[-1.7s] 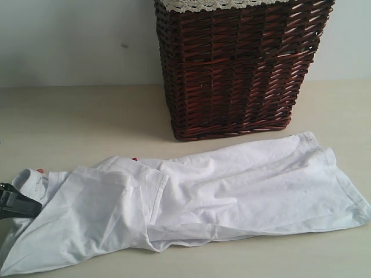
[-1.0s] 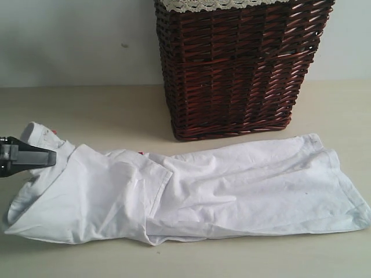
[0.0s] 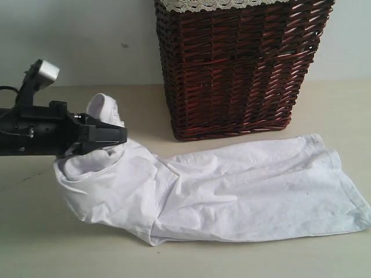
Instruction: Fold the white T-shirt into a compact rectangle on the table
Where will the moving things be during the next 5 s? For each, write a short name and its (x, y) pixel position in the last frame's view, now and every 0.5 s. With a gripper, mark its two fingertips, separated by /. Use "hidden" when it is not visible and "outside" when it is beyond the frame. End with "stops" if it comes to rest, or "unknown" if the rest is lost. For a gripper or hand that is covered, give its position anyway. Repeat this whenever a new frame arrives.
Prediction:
white T-shirt: (211, 188) (232, 188) (249, 186) (265, 184) (281, 187) (281, 185) (296, 159) (308, 157) (310, 178) (313, 189) (313, 189)
robot's left gripper: (123, 137)/(127, 137) (178, 121)/(183, 123) (257, 145)/(263, 148) (293, 169)/(299, 173) (342, 157)/(349, 161) (342, 163)/(348, 167) (330, 68)/(337, 70) outside outside outside (329, 74)/outside

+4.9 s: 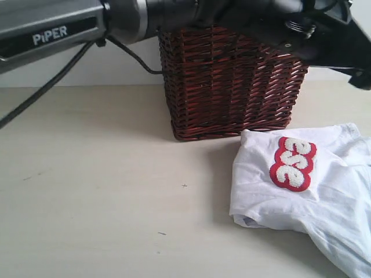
robot's left gripper: (357, 52)/outside outside/(325, 13) outside outside outside outside stops
robot's right gripper: outside outside outside outside outside outside outside outside outside outside (369, 163)/(368, 145)

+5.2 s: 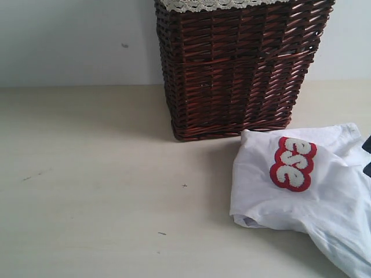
white T-shirt: (313, 189) (313, 189) (308, 195) (314, 184) (313, 185) (301, 210) (301, 208) (305, 200) (308, 193) (309, 191) (298, 197)
robot's right gripper: (367, 173)/(366, 150) (363, 192)/(363, 169) (359, 195)/(359, 194) (367, 179)/(367, 177) (365, 164)/(366, 163) (361, 224)/(360, 222) (358, 174)/(358, 172) (351, 164)/(352, 162) (347, 149)/(363, 135) (280, 163)/(281, 163) (271, 189)/(271, 189)

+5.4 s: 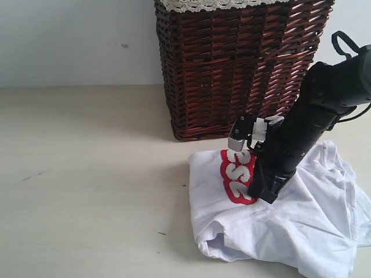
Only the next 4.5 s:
robot's right gripper: (250, 196)/(250, 196) (259, 163)/(259, 162) (288, 248)/(288, 248) (318, 68)/(318, 68) outside outside outside stops

